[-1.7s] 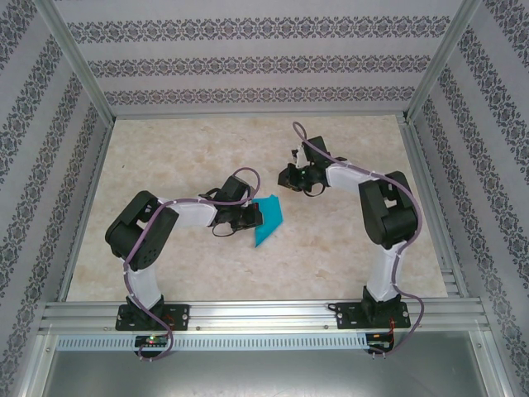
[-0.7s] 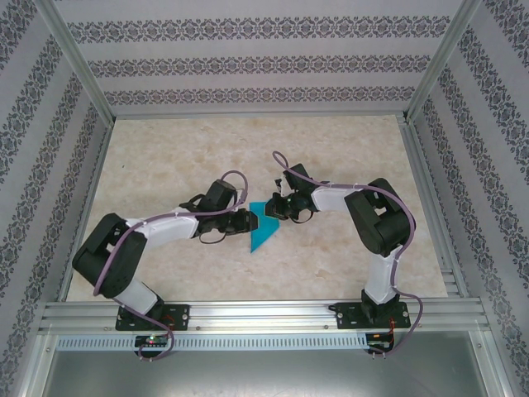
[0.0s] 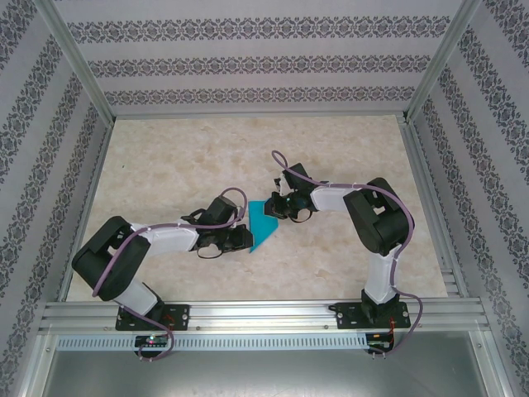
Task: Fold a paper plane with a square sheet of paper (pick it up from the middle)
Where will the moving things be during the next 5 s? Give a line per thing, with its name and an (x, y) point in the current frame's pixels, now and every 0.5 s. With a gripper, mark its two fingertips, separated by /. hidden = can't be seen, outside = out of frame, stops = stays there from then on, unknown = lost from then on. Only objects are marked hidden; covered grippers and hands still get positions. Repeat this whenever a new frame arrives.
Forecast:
robot's left gripper: (250, 245)/(252, 244) (252, 247)/(253, 247) (249, 236)/(255, 235) (255, 238)/(258, 237) (253, 244)/(256, 243) (254, 249)/(256, 248) (254, 255)/(256, 255) (261, 238)/(263, 237) (254, 245)/(256, 244) (251, 245)/(252, 245) (250, 249)/(250, 249)

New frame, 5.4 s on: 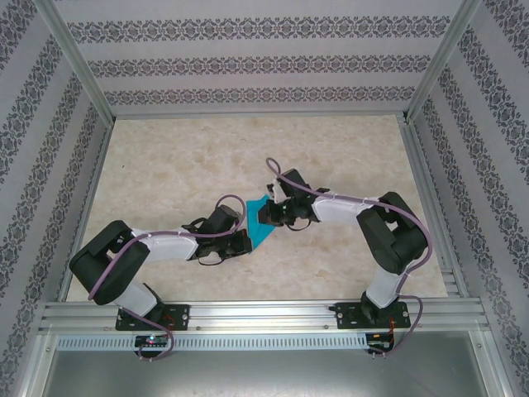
teal folded paper: (260, 221) (260, 222) (258, 222) (258, 222) (258, 222) (259, 219) (266, 205) (263, 211) stops
robot's right gripper: (258, 221)/(259, 221) (252, 235)/(253, 235) (251, 236)/(251, 236) (251, 236)/(252, 236) (249, 239)/(249, 240) (250, 237)/(250, 237) (261, 210)/(261, 210) (254, 226)/(254, 226) (252, 229)/(252, 229) (255, 225)/(255, 225) (262, 213)/(263, 213)

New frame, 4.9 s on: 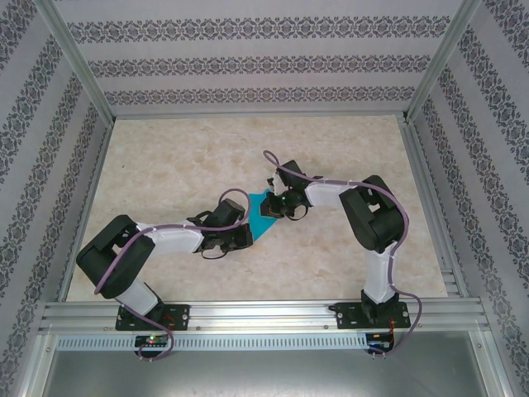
robot's left gripper: (250, 243)/(250, 243) (250, 243)/(250, 243) (250, 243)/(250, 243) (250, 243)/(250, 243) (251, 243)/(251, 243) (247, 230)/(259, 228) (210, 218)/(231, 208) (232, 214)/(244, 208) (252, 214)/(256, 212) (252, 219)/(253, 219) (250, 220)/(252, 220)
robot's right gripper: (262, 214)/(263, 214) (270, 194)/(272, 194) (254, 212)/(255, 212) (262, 203)/(262, 203) (268, 190)/(268, 190) (275, 182)/(282, 185) (259, 206)/(267, 209) (258, 205)/(266, 209) (258, 205)/(265, 209) (257, 205)/(264, 208) (252, 207)/(259, 210)

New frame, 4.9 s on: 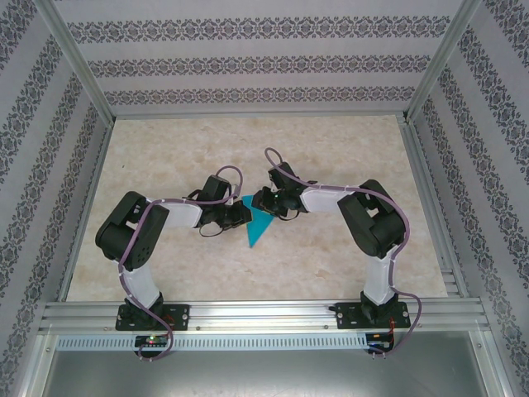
teal folded paper: (258, 216) (257, 216) (257, 216) (257, 216) (257, 216) (257, 216) (257, 216) (257, 216) (257, 216) (257, 212) (256, 193)
robot's left gripper: (250, 220)/(252, 219) (248, 220)/(250, 219) (247, 220)/(248, 220) (247, 221)/(248, 221) (247, 221)/(248, 221) (247, 221)/(248, 221) (247, 221)/(248, 221) (247, 221)/(248, 221) (246, 221)/(248, 221) (243, 220)/(248, 218) (233, 213)/(247, 203)
robot's right gripper: (253, 206)/(260, 210) (252, 208)/(258, 211) (254, 208)/(261, 212) (251, 204)/(259, 208) (252, 203)/(259, 206) (253, 202)/(261, 206) (254, 201)/(262, 205) (255, 201)/(263, 205) (253, 204)/(260, 207) (257, 208)/(257, 208) (255, 181)/(255, 181)

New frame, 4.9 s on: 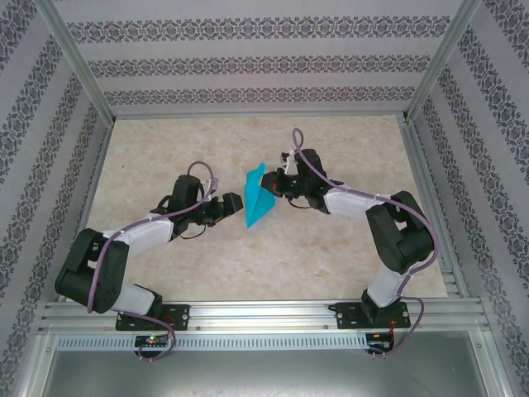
teal folded paper: (259, 195) (247, 185) (246, 184) (223, 175) (217, 206) (218, 207) (219, 208) (224, 208) (238, 207) (246, 206) (247, 206)
robot's left gripper: (229, 215)/(244, 205) (243, 201)/(248, 192) (242, 189)/(243, 188) (222, 181)/(223, 181) (212, 202)/(214, 204) (227, 205)/(245, 208) (178, 215)/(197, 205) (172, 215)/(191, 202) (178, 216)/(200, 200) (202, 221)/(221, 206) (219, 226)/(234, 215)
robot's right gripper: (258, 185)/(258, 185) (248, 174)/(248, 174) (248, 176)/(248, 177) (273, 167)/(290, 175) (301, 180)/(322, 191) (300, 194)/(319, 202) (216, 214)/(219, 214) (217, 228)/(220, 228) (254, 225)/(259, 224) (242, 209)/(250, 211) (249, 211)/(256, 214)

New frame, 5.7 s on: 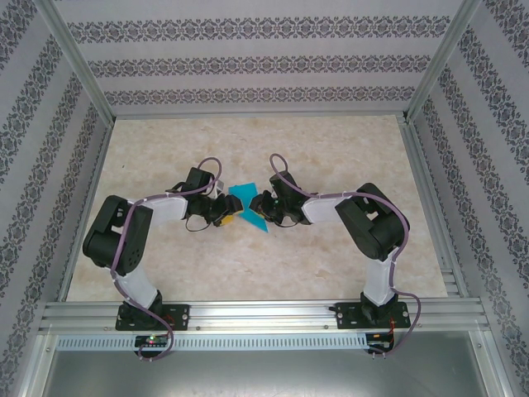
robot's left gripper: (233, 218)/(242, 211) (237, 216)/(243, 211) (242, 209)/(243, 208) (243, 211)/(243, 211) (242, 210)/(242, 210) (241, 210)/(242, 210) (240, 209)/(242, 207) (224, 207)/(237, 196) (221, 209)/(233, 199) (232, 205)/(239, 200) (242, 205)/(248, 201)
robot's right gripper: (251, 208)/(256, 212) (251, 208)/(256, 212) (250, 208)/(257, 212) (250, 211)/(263, 210) (248, 223)/(258, 215) (245, 225)/(252, 218) (247, 219)/(250, 217) (250, 214)/(250, 214) (251, 214)/(251, 214) stops

